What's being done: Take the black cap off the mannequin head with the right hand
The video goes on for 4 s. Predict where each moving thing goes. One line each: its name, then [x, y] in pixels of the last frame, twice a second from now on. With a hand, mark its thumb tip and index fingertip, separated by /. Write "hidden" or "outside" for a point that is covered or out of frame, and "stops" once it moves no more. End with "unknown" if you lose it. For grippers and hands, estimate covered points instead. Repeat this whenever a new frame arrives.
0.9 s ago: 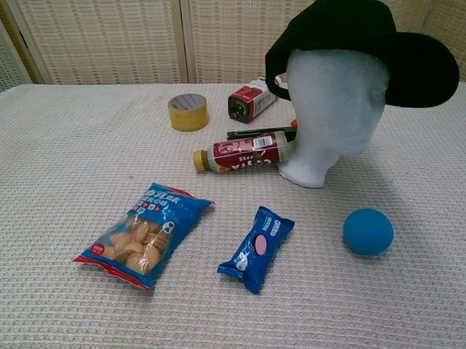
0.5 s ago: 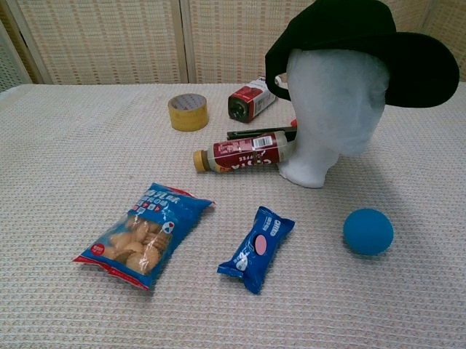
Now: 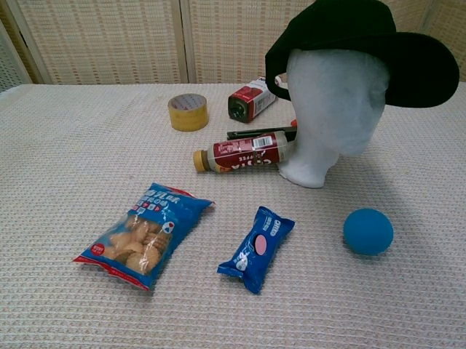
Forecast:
black baseball cap: [359, 51] [359, 51] [359, 51] [363, 46] [365, 30] [386, 35] [424, 75] [434, 131] [429, 145]
right black robot hand: outside [465, 81]/[462, 26] [416, 84]/[403, 28] [422, 66]/[411, 15] [402, 29]/[391, 5] outside outside outside [465, 120]/[449, 81]

